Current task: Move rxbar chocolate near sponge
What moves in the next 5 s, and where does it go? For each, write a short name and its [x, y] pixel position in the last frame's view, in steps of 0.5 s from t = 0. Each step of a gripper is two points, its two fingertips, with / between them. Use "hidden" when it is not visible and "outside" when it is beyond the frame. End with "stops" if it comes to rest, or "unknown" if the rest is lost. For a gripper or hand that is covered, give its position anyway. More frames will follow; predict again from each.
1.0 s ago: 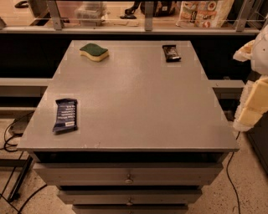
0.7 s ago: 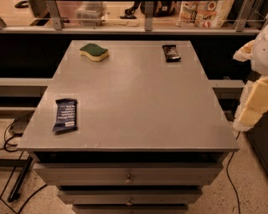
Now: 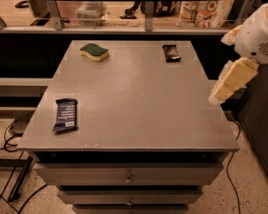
robot gripper: [213, 101]/[223, 40] [206, 87]/[220, 31] [198, 79]/[218, 31] [191, 72]/[215, 33] [186, 64]/[213, 34] [181, 56]/[210, 36] [175, 54]/[204, 38] [168, 55]/[197, 41] [161, 56]/[190, 44] [157, 56]/[185, 45] [158, 55]/[181, 46]

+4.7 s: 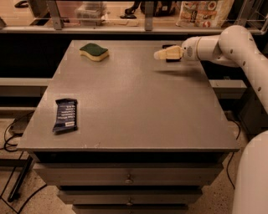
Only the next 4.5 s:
black chocolate rxbar: [171, 53] [171, 53] [171, 52] [166, 53] [154, 46] [149, 36] [141, 37] [133, 44] [123, 51] [117, 56]
robot gripper: [156, 56]/[183, 45] [159, 55]/[180, 47] [161, 55]/[177, 48] [161, 55]/[171, 50] [152, 46]/[159, 41] [147, 38]/[154, 32] [140, 39]/[147, 33] [132, 45]/[138, 40] [122, 52]/[129, 47] [116, 56]/[122, 52]

